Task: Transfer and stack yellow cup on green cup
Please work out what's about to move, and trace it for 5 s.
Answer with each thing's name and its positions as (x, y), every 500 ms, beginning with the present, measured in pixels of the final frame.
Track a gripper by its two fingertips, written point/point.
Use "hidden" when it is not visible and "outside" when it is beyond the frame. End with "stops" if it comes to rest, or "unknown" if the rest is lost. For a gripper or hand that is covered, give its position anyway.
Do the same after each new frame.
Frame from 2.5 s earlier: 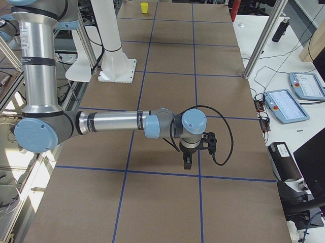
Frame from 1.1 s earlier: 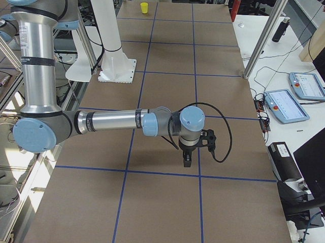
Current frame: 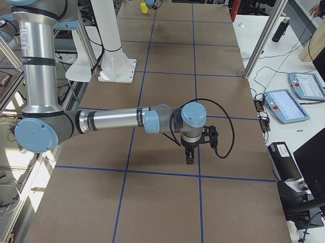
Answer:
robot's left gripper: (145, 3)/(152, 9) (141, 8)/(149, 11) (140, 9)/(148, 11) (138, 9)/(146, 11) (138, 9)/(146, 10) (139, 7)/(146, 8) (140, 1)/(145, 2) outside outside outside outside

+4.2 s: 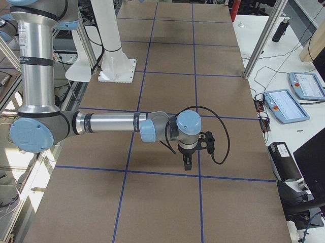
yellow cup: hidden hidden hidden (201, 7) (197, 13) (192, 21) (184, 31) (177, 41) hidden hidden hidden
robot's left gripper: outside outside outside/(197, 1) (201, 7)/(202, 11) (200, 14)/(198, 17) (193, 28)/(189, 30) (185, 40)/(179, 41) (177, 50)/(171, 50) (176, 55)/(169, 54) stops
robot's right gripper: (185, 148)/(187, 166) (187, 146)/(189, 164) (186, 140)/(190, 157) (187, 123)/(190, 139) (187, 109)/(189, 124) (191, 81)/(193, 94) (186, 63)/(189, 75) (182, 54)/(185, 66) (179, 50)/(181, 62) (177, 51)/(179, 62) (175, 52)/(177, 63)

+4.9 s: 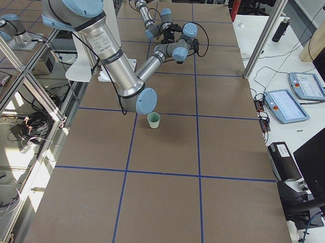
yellow cup: hidden hidden hidden hidden hidden hidden hidden hidden hidden (194, 71) (182, 84)
robot's left gripper: (174, 57)/(167, 56) (174, 57)/(167, 56) (174, 56)/(167, 55) (174, 56)/(167, 55) (174, 56)/(167, 55) (174, 56)/(167, 55) (176, 55)/(166, 54) (177, 55)/(167, 53) (181, 52)/(172, 51) (189, 39)/(183, 40) (198, 25)/(194, 28)
robot's right gripper: (176, 52)/(177, 63) (173, 53)/(174, 62) (171, 54)/(172, 60) (171, 55)/(171, 59) (171, 56)/(171, 58) (171, 56)/(171, 58) (171, 58)/(171, 59) (173, 60)/(173, 60) (188, 63)/(188, 64) (195, 74)/(195, 74) (184, 85)/(184, 85)

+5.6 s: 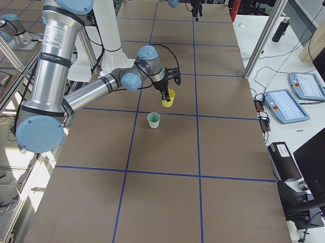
yellow cup: (168, 98) (162, 103) (157, 108) (156, 110) (155, 112) (154, 115) (154, 118) hidden hidden hidden hidden
robot's left gripper: (199, 18)/(196, 22) (199, 17)/(196, 22) (200, 17)/(196, 22) (200, 17)/(196, 22) (200, 17)/(196, 22) (200, 17)/(196, 22) (200, 17)/(197, 21) (201, 10)/(199, 14) outside/(198, 3) outside/(190, 3) outside/(186, 4)
robot's right gripper: (169, 100)/(169, 101) (162, 107)/(162, 108) (158, 111)/(158, 111) (156, 115)/(156, 116) (155, 116)/(155, 116) (156, 115)/(156, 116) (156, 112)/(157, 120) (161, 115)/(161, 127) (168, 135)/(171, 149) (170, 144)/(172, 159) (170, 147)/(171, 163)

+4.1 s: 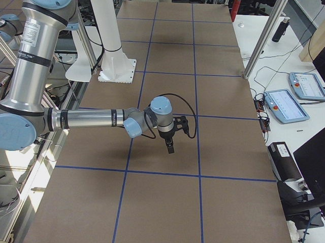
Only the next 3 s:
robot's left gripper: outside/(197, 2) outside/(188, 3) outside/(186, 3) outside outside stops
robot's right gripper: (169, 138)/(172, 152) (170, 145)/(172, 160) (170, 147)/(171, 163) (172, 146)/(172, 163) (169, 148)/(169, 166) stops

